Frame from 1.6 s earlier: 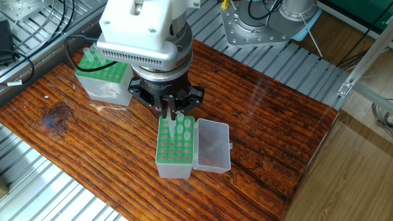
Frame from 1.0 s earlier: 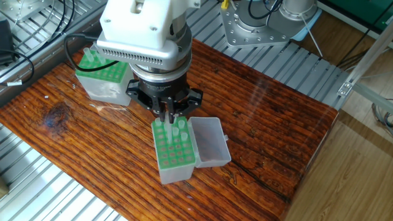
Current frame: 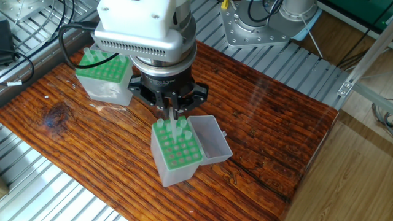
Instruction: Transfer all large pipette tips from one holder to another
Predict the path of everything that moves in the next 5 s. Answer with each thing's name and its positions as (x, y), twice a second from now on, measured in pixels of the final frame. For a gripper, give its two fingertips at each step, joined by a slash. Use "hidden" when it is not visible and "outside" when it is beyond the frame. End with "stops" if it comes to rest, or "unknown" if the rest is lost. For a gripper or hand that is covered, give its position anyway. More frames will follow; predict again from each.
clear large pipette tip: (174, 129) (176, 132) (178, 134) (184, 129) (193, 115) (194, 104) (195, 104) (161, 70) (143, 51) (141, 49) (127, 41)
gripper: (176, 112)/(173, 112) (173, 112)/(171, 112) (171, 115)/(169, 115) (190, 117)/(188, 117) (198, 93)/(197, 93) (199, 87)/(197, 87) (200, 87)/(200, 87) (162, 53)/(161, 53) (143, 33)/(141, 33) (141, 32)/(140, 32) (123, 17)/(121, 17)

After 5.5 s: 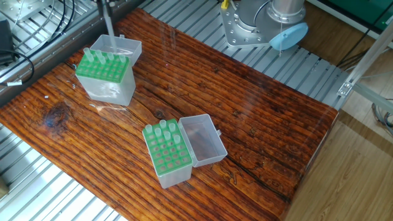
clear large pipette tip: (111, 33) (104, 39) (107, 40) (108, 41) (109, 42) (109, 44) (109, 44) (113, 53) (119, 78) stops
gripper: (109, 14)/(108, 14) (102, 22)/(101, 22) (105, 25)/(103, 24) (106, 26)/(104, 26) (107, 27)/(105, 27) (107, 28)/(105, 28) (112, 29)/(104, 29) (115, 28)/(100, 29) (112, 29)/(97, 29) (110, 36)/(95, 35) (119, 50)/(103, 48)

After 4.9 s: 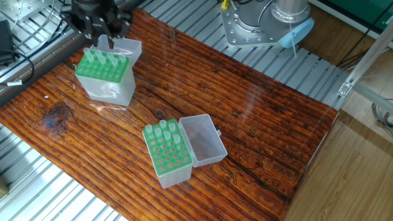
gripper: (113, 45)/(98, 43) (131, 55)/(116, 53) (143, 59)/(131, 57) (143, 57)/(133, 55) (142, 54)/(132, 52) (135, 60)/(123, 59) (165, 91)/(155, 90) (198, 106)/(189, 105) (205, 105)/(193, 105) (197, 123)/(185, 123) (197, 131)/(185, 131)

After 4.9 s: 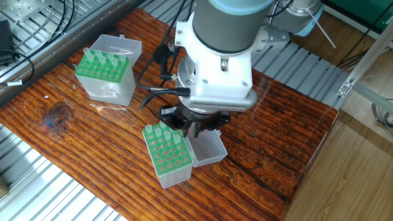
gripper: (197, 131)/(184, 131) (217, 137)/(204, 137) (212, 145)/(198, 145) (185, 152)/(168, 153) (185, 145)/(167, 149) (193, 139)/(175, 143) (191, 139)/(175, 142) (186, 139)/(170, 142) (186, 140)/(171, 143) (184, 140)/(173, 142) (181, 140)/(174, 141)

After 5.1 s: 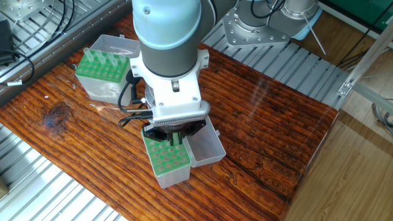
clear large pipette tip: (177, 150) (178, 149) (180, 146) (181, 139) (184, 130) (182, 120) (188, 110) (187, 104) (184, 101) (160, 91) (141, 82)
gripper: (181, 140)/(174, 141) (181, 139)/(175, 140) (184, 136)/(178, 137) (184, 129)/(178, 130) (187, 120)/(181, 121) (186, 106)/(181, 107) (190, 98)/(186, 99) (189, 85)/(186, 86) (185, 84)/(182, 84) (178, 86)/(177, 86) (140, 65)/(140, 65)

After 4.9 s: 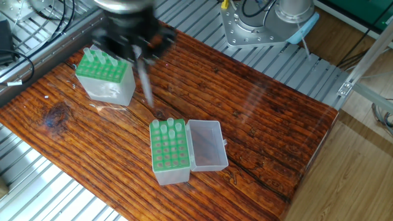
clear large pipette tip: (146, 85) (121, 69) (114, 64) (114, 59) (103, 49) (89, 44) (74, 40) stops
gripper: (146, 68)/(146, 68) (110, 49)/(109, 49) (109, 46)/(108, 46) (108, 39)/(107, 39) (97, 28)/(95, 28) (85, 27)/(84, 26) (71, 23)/(69, 23) (68, 23)/(66, 23) (70, 25)/(69, 25) stops

